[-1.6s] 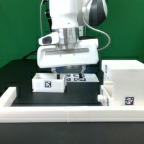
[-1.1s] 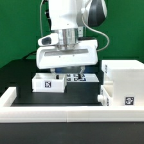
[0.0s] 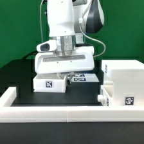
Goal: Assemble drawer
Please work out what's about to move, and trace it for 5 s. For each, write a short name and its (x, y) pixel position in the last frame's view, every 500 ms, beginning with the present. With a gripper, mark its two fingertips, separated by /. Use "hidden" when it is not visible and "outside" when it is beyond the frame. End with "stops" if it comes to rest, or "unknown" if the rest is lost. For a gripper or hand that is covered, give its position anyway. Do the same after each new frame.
white drawer with knob: (50, 83) (61, 79) (72, 76) (71, 78) (72, 81) (77, 81) (80, 80) (82, 81) (83, 82) (84, 84) (86, 84)
gripper: (62, 85)/(69, 84) (68, 83)/(70, 83) (84, 77)/(85, 76) (80, 79)/(81, 78) (77, 79)/(77, 79) (75, 79)/(75, 79) (74, 79)/(74, 79) (75, 78)/(75, 78) (76, 79)/(76, 79) (77, 81)/(77, 81) (78, 81)/(78, 80)

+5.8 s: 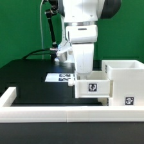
white drawer with knob: (91, 85) (97, 85) (100, 85) (101, 85) (100, 84) (100, 84) (101, 84) (104, 84) (107, 84) (113, 84) (120, 84)
gripper: (83, 82)/(83, 82) (88, 82)/(88, 82) (91, 82)/(91, 81) (91, 82)/(90, 77) (88, 74)/(86, 68) (77, 68)/(76, 62) (70, 81)/(69, 73) (74, 91)/(71, 82) (84, 90)/(80, 81) (103, 89)/(99, 79) (101, 89)/(97, 80)

